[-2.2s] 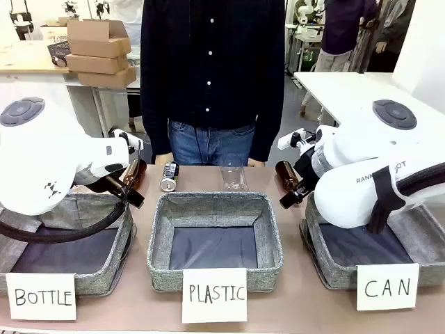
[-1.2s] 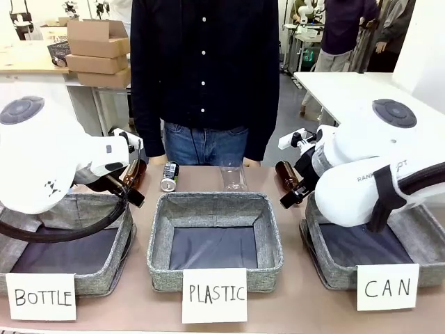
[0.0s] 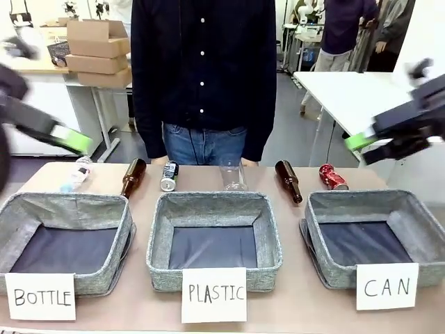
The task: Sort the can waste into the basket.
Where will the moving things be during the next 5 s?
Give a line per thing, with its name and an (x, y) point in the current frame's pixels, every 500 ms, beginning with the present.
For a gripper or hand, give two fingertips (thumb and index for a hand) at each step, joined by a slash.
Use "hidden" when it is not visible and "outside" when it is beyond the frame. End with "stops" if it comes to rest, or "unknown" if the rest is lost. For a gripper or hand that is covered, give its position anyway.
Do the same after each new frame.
large clear plastic bottle: (234, 177) (234, 177) (234, 177) (233, 174) (223, 111) (208, 21) hidden hidden hidden (214, 242) (216, 241)
hand on the right: (241, 173)/(246, 182) (239, 163)/(244, 171) (234, 140)/(237, 144) (224, 152)/(247, 165) (207, 99)/(233, 99) (199, 11)/(224, 4) (208, 2)/(223, 1) (212, 67)/(227, 71) (214, 150)/(233, 160) (219, 203)/(237, 215) (233, 149)/(237, 155)
robot's left gripper: (96, 151)/(92, 151) (10, 110)/(38, 140) outside/(30, 140) (2, 111)/(31, 141) (1, 112)/(31, 142) (19, 118)/(25, 132) (70, 166)/(62, 165) outside (72, 102)/(57, 101) (156, 150)/(132, 145) (158, 150)/(134, 145)
robot's right gripper: (357, 161)/(340, 148) (410, 140)/(425, 95) (412, 145)/(426, 99) (414, 146)/(428, 100) (374, 153)/(367, 119) (381, 154)/(377, 118) stops

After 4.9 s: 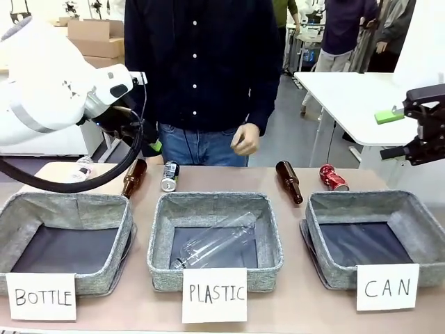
black soda can: (170, 176) (170, 176) (170, 176) (173, 176) (169, 171) (167, 150) (116, 158) (166, 184) (267, 215) (385, 225) (382, 229)
brown glass bottle: (289, 180) (289, 180) (289, 180) (289, 180) (289, 180) (289, 177) (259, 85) hidden hidden hidden hidden
hand on the left: (163, 169)/(157, 179) outside outside outside outside (171, 174)/(165, 184) (171, 174)/(165, 184) (170, 174)/(164, 184) (169, 175)/(163, 184) outside (169, 175)/(163, 184)
hand on the right: (232, 145)/(235, 150) (237, 166)/(243, 173) (235, 166)/(240, 174) (236, 166)/(240, 174) (272, 166)/(287, 169) (276, 173)/(298, 174) (242, 84)/(264, 89) (212, 3)/(227, 6) (211, 0)/(222, 0) stops
robot's left gripper: (157, 149)/(133, 144) (174, 169)/(149, 167) (180, 180)/(156, 179) (184, 181)/(167, 180) (178, 178)/(167, 177) (168, 158)/(157, 157) (97, 178)/(95, 175) (128, 164)/(123, 163) (255, 224)/(252, 213) (390, 241)/(382, 223) (381, 244)/(371, 226)
robot's right gripper: (380, 155)/(376, 119) (380, 155)/(376, 119) (380, 155)/(376, 119) (380, 155)/(376, 119) (380, 155)/(376, 119) (380, 155)/(376, 119) (380, 155)/(376, 119) (381, 154)/(377, 118) outside outside outside

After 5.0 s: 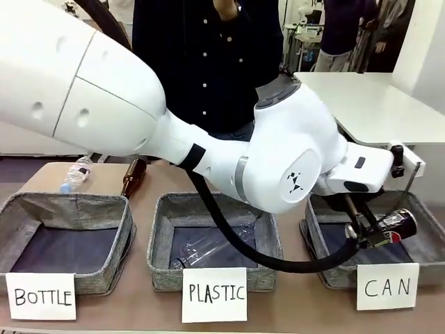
black soda can: (382, 229) (380, 236) (379, 242) (378, 248) stops
brown glass bottle: hidden hidden hidden hidden hidden hidden hidden hidden (81, 217) (75, 231) (69, 246)
hand on the left: (169, 175)/(163, 184) (169, 174)/(163, 184) (169, 174)/(163, 184) (169, 174)/(163, 184) outside (177, 98)/(172, 103) (163, 35)/(157, 38) (129, 123)/(119, 134) (95, 211)/(81, 229) (131, 187)/(120, 200) (168, 164)/(160, 171)
hand on the right: (213, 0)/(225, 0) (213, 0)/(225, 0) (212, 0)/(224, 0) (211, 0)/(223, 0) (211, 0)/(222, 0) (208, 0)/(218, 0) (214, 27)/(219, 28) (232, 96)/(238, 99) (250, 165)/(256, 170) (242, 166)/(248, 172) (234, 166)/(239, 175)
robot's left gripper: (381, 244)/(371, 226) (384, 243)/(368, 216) (355, 233)/(335, 207) (259, 208)/(241, 205) (131, 151)/(128, 174) (115, 139)/(116, 165) (118, 143)/(118, 169) stops
robot's right gripper: outside outside outside (434, 160)/(417, 125) (341, 158)/(328, 119) (332, 153)/(322, 112) (334, 154)/(323, 112) (333, 147)/(313, 116) (346, 159)/(318, 151) (346, 159)/(317, 151) (354, 179)/(326, 176)

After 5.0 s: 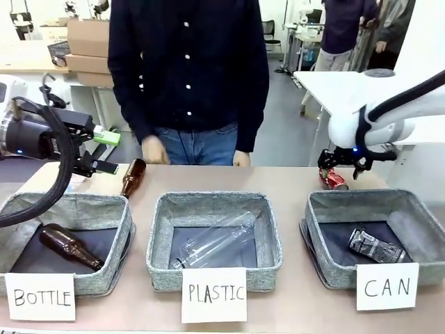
red soda can: (334, 179) (333, 179) (332, 179) (327, 177) (325, 163) (351, 156) (385, 171) (383, 186) (369, 205) (355, 224) (347, 236)
brown glass bottle: (69, 246) (63, 250) (56, 254) (46, 258) (48, 257) (53, 256) stops
brown glass bottle: (133, 178) (133, 178) (133, 178) (133, 178) (185, 147) (209, 3) hidden (173, 60) (139, 131) (105, 203) (84, 246)
hand on the left: (168, 164)/(160, 171) (164, 167)/(158, 175) (158, 170)/(150, 179) (147, 175)/(120, 180) (197, 148)/(178, 160) (203, 3)/(202, 0) (181, 5)/(183, 14) (169, 30)/(176, 51) (170, 73)/(172, 88) (171, 116)/(168, 126) (168, 148)/(162, 155)
hand on the right: (234, 166)/(239, 175) (234, 166)/(239, 173) (234, 165)/(240, 172) (240, 166)/(245, 174) (244, 167)/(249, 175) (244, 168)/(249, 176) (245, 168)/(250, 176) (243, 168)/(248, 176) (240, 167)/(245, 175) (237, 167)/(242, 175) (234, 166)/(239, 174)
robot's right gripper: (354, 179)/(326, 176) (338, 181)/(312, 177) (335, 186)/(316, 182) (328, 183)/(319, 181) (319, 170)/(318, 170) (329, 154)/(327, 154) (374, 190)/(373, 191) (372, 182)/(366, 194) (375, 179)/(369, 198) (376, 178)/(371, 198) (368, 166)/(362, 170)

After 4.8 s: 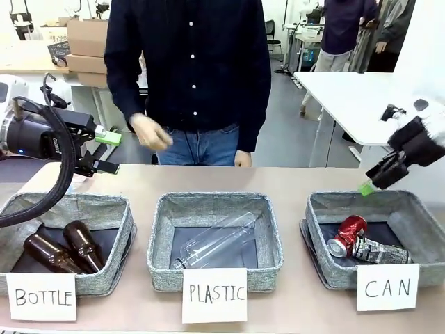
small water bottle with blue cap: (76, 175) (76, 175) (76, 175) (76, 175) (96, 153) (196, 43) (188, 115) (180, 187) (175, 233) (175, 239) (175, 244)
hand on the left: (172, 142)/(165, 148) (161, 158)/(156, 166) (154, 169)/(149, 179) (145, 164)/(136, 173) (115, 139)/(105, 147) (180, 31)/(191, 44) (185, 102)/(181, 116) (190, 173)/(170, 188) (189, 209)/(163, 223) (177, 191)/(160, 203) (166, 173)/(158, 183)
hand on the right: (235, 166)/(241, 175) (232, 166)/(237, 173) (229, 165)/(235, 172) (231, 166)/(236, 173) (243, 166)/(248, 174) (247, 167)/(252, 175) (248, 166)/(253, 174) (250, 165)/(254, 173) (248, 165)/(253, 172) (242, 165)/(248, 172) (237, 166)/(242, 173)
robot's right gripper: (371, 177)/(363, 193) (372, 145)/(376, 128) (369, 148)/(369, 138) stops

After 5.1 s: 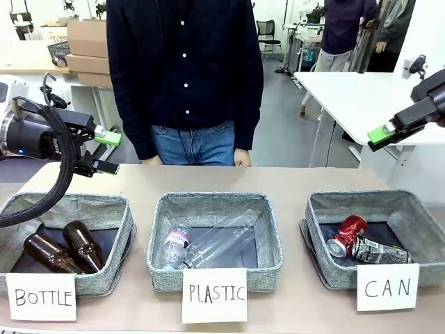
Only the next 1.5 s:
hand on the left: (163, 170)/(158, 180) (154, 174)/(150, 184) stops

